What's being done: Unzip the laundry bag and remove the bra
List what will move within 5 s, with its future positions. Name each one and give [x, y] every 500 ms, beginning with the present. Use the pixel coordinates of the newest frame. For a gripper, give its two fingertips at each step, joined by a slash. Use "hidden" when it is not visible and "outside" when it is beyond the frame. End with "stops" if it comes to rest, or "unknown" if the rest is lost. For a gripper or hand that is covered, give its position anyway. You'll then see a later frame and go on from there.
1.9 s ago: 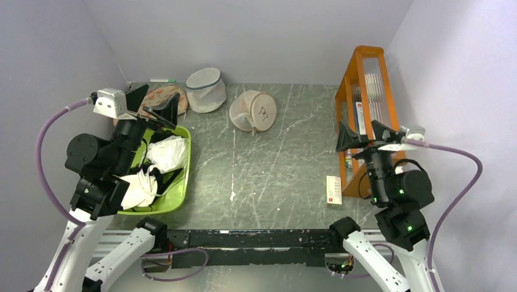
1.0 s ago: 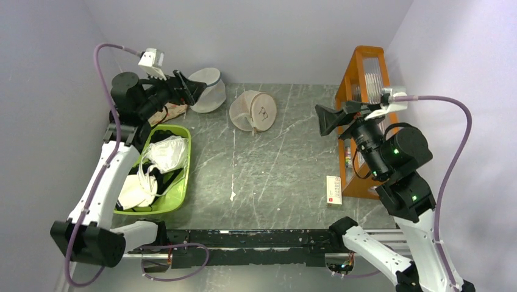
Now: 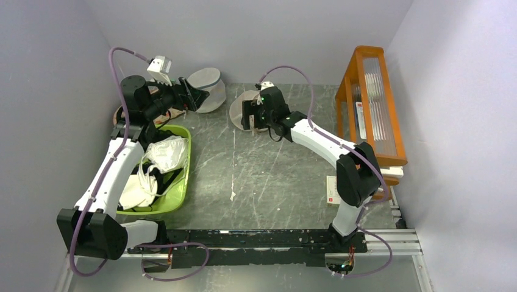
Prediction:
beige mesh laundry bag: [253, 111] [253, 112] [254, 115] [274, 139] [259, 151] [254, 153] [254, 153] [251, 153] [253, 146] stops
robot's left gripper: [191, 89]/[208, 93] [190, 89]/[206, 93] [191, 90]/[207, 94] [191, 90]/[207, 93] [190, 90]/[207, 95] [216, 101]/[233, 113] [222, 103]/[238, 117] [226, 105]/[241, 119] [233, 113]/[247, 129] [243, 150]/[247, 171] [249, 150]/[252, 165]
robot's right gripper: [242, 122]/[261, 119] [248, 115]/[257, 115] [259, 118]/[260, 117] [283, 126]/[284, 126] [239, 169]/[252, 160] [269, 153]/[285, 150] [264, 167]/[276, 168] [260, 163]/[263, 164] [261, 145]/[261, 146] [265, 148]/[266, 148] [264, 150]/[265, 150]

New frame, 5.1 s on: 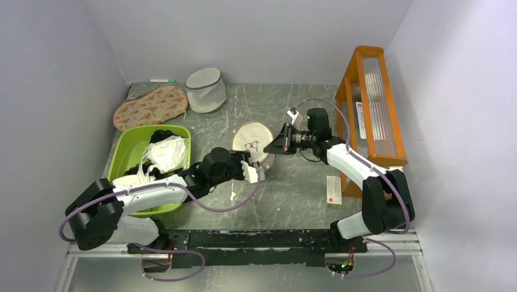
robot's left gripper: [249, 151]/[252, 164] [253, 156]/[253, 156] [255, 140]/[255, 140] [252, 132]/[252, 132] [256, 136]/[256, 136] [254, 136]/[254, 136] [254, 135]/[254, 135] [254, 135]/[254, 135] [253, 134]/[253, 134] [250, 129]/[256, 138] [252, 130]/[257, 137]
robot's right gripper: [264, 150]/[265, 150] [263, 141]/[263, 141] [275, 129]/[290, 129] [256, 149]/[268, 142] [253, 138]/[262, 132] [254, 136]/[262, 131] [258, 133]/[261, 131] [261, 131]/[262, 131] [270, 125]/[271, 125] [265, 129]/[265, 128] [262, 130]/[263, 129]

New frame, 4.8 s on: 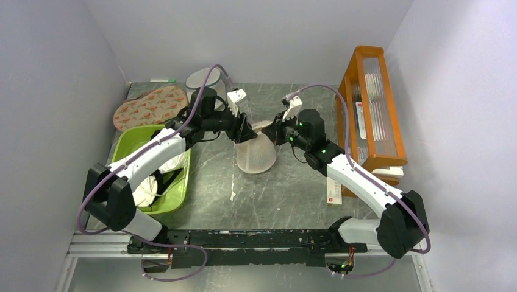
beige mesh laundry bag: [256, 148] [258, 149] [260, 151] [255, 157] [253, 159] stops
robot's left gripper: [251, 128]/[257, 136] [254, 134]/[256, 136] [253, 133]/[253, 133] [249, 129]/[255, 137] [254, 134]/[260, 143] [257, 141]/[257, 141] [253, 135]/[253, 135] [249, 127]/[256, 137] [254, 134]/[259, 143] stops
robot's right gripper: [263, 129]/[263, 129] [261, 132]/[262, 132] [274, 129]/[275, 129] [268, 136]/[268, 136] [260, 140]/[261, 140] [261, 140]/[261, 140] [272, 134]/[272, 134] [263, 137]/[264, 137] stops

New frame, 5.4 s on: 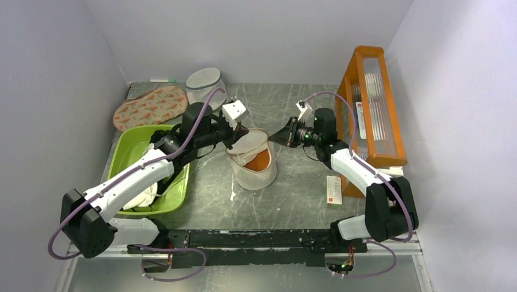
beige mesh laundry bag: [252, 159] [250, 163] [250, 163] [250, 162] [249, 163] [244, 164] [240, 163] [240, 158] [238, 152] [239, 150] [244, 154]
orange bra with black straps: [255, 163] [252, 166] [252, 168] [252, 168] [251, 171] [245, 168] [241, 164] [241, 163] [240, 161] [241, 161] [248, 169]
robot's left gripper: [248, 131]/[248, 131] [248, 129]/[255, 138] [254, 136]/[255, 137] [246, 133]/[246, 133] [241, 134]/[241, 134] [241, 133]/[241, 133] [243, 139]/[243, 139] [239, 121]/[239, 121] [240, 119]/[240, 119] [239, 118]/[239, 118] [248, 122]/[248, 122]
robot's right gripper: [269, 138]/[270, 138] [262, 142]/[263, 141] [260, 141]/[261, 141] [261, 139]/[261, 139] [258, 143]/[258, 143] [252, 142]/[252, 141] [247, 142]/[247, 141] [258, 139]/[269, 133] [249, 155]/[265, 149] [257, 156]/[259, 156] [262, 160]/[263, 160]

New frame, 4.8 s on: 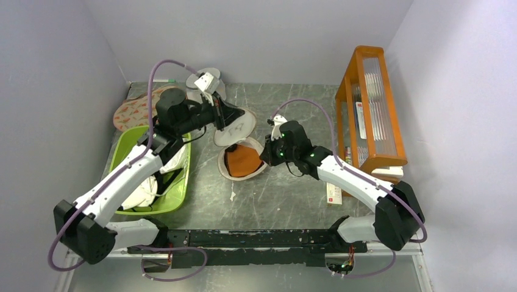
beige mesh laundry bag: [241, 148] [250, 165] [251, 169] [252, 174] [261, 180] [269, 186] [269, 184] [271, 183] [268, 181] stops
orange bra with black straps: [243, 161] [257, 182] [259, 186] [260, 187] [266, 189] [271, 193] stops
robot's left gripper: [244, 111]/[244, 111] [245, 126]/[245, 126] [242, 132]/[244, 132] [227, 125]/[237, 125] [245, 151]/[256, 156] [256, 166]/[268, 173] [267, 175]/[277, 184] [284, 193]/[289, 198] [285, 186]/[290, 189] [285, 183]/[290, 186] [284, 180]/[292, 185]
robot's right gripper: [260, 157]/[261, 157] [267, 162]/[267, 161] [268, 169]/[268, 169] [268, 167]/[269, 166] [269, 165]/[271, 164] [271, 183]/[288, 181] [283, 188]/[303, 188] [292, 187]/[292, 187] stops

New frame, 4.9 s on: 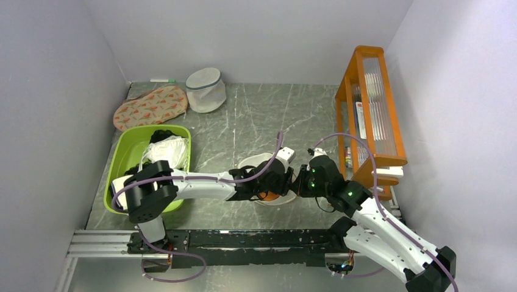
orange bra with black straps: [271, 190] [272, 190] [272, 189] [274, 188] [274, 188] [273, 189] [272, 190] [272, 190] [272, 185] [274, 178] [277, 151]
robot's left gripper: [284, 181]/[292, 186] [287, 179]/[288, 180] [284, 178]/[284, 178] [281, 186]/[281, 186] [281, 183]/[285, 187] [285, 182]/[291, 185] [285, 179]/[292, 183] [287, 180]/[291, 183] [284, 179]/[284, 179] [283, 165]/[283, 165] [282, 135]/[282, 135]

